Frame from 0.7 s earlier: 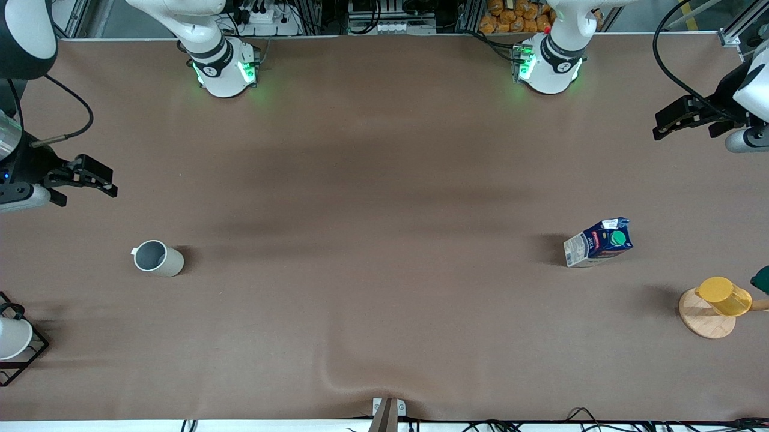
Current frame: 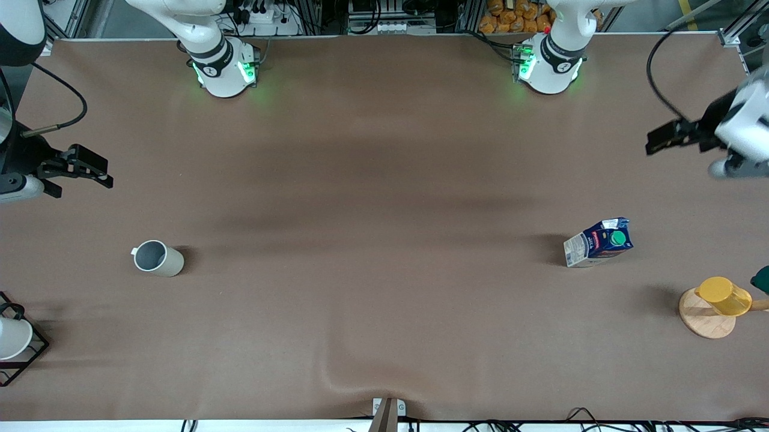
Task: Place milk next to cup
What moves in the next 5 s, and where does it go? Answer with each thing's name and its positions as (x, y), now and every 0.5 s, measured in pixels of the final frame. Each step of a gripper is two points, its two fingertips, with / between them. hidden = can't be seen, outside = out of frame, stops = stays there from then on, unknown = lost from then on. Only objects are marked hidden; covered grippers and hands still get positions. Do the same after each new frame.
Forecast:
grey cup: (157, 258) (157, 258) (157, 258) (158, 258) (159, 258) (167, 257) (183, 255) (227, 242) (302, 224) (376, 220) (392, 221)
robot's left gripper: (648, 153)/(697, 149) (619, 224)/(660, 221) (607, 247)/(647, 245) (598, 247)/(636, 246) (595, 243)/(632, 242) (595, 243)/(633, 241) (597, 240)/(635, 239) (600, 238)/(637, 235) (606, 237)/(624, 236) (605, 239)/(620, 238) (601, 233)/(617, 232)
robot's right gripper: (63, 193)/(110, 184) (76, 203)/(120, 195) (81, 228)/(121, 224) (98, 264)/(133, 258) (122, 268)/(145, 262) (139, 266)/(148, 263) (159, 257)/(161, 257) (204, 244)/(205, 244) (287, 219)/(288, 219) (361, 214)/(362, 214) (378, 214)/(379, 215)

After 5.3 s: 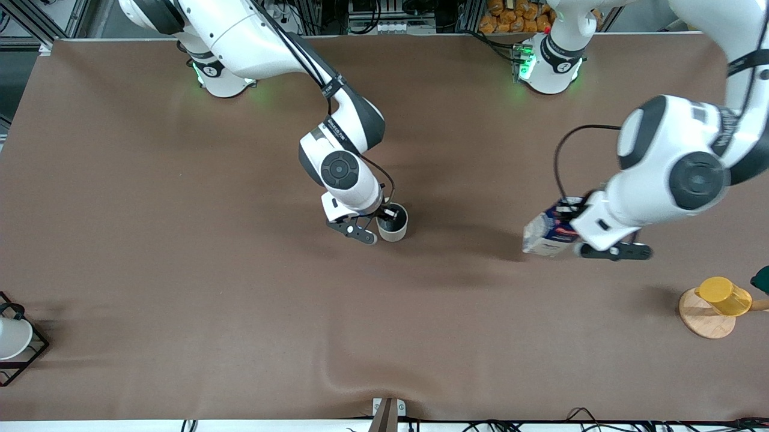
blue and white milk carton: (554, 228) (481, 205) (441, 186) (411, 183) (398, 186) stops
robot's left gripper: (563, 218)/(580, 218) (482, 193)/(498, 193) (433, 169)/(448, 168) (404, 164)/(419, 165) (395, 177)/(410, 178) (392, 178)/(412, 179) (380, 175)/(415, 177) (419, 179)/(462, 177) (573, 200)/(620, 191) (631, 160)/(684, 155) (673, 132)/(729, 127)
robot's right gripper: (374, 212)/(385, 217) (351, 205)/(382, 219) (252, 219)/(289, 230) (186, 211)/(225, 217) (112, 219)/(152, 217) (82, 211)/(125, 208) (63, 190)/(110, 187) stops

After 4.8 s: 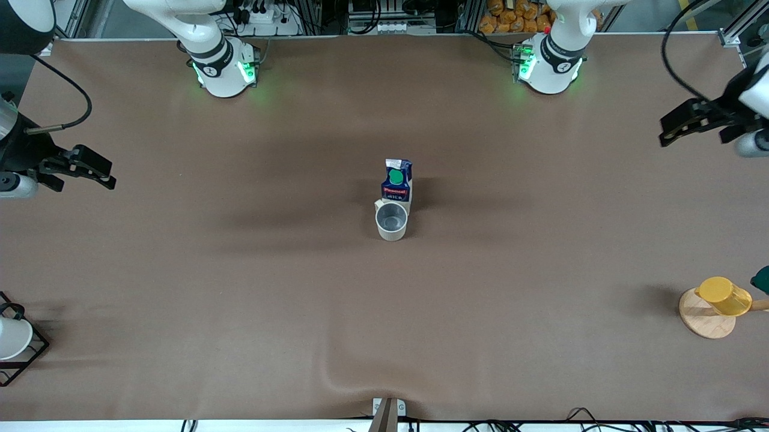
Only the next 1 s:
robot's left gripper: (661, 143)/(717, 140) (684, 121)/(740, 114) (677, 115)/(732, 108)

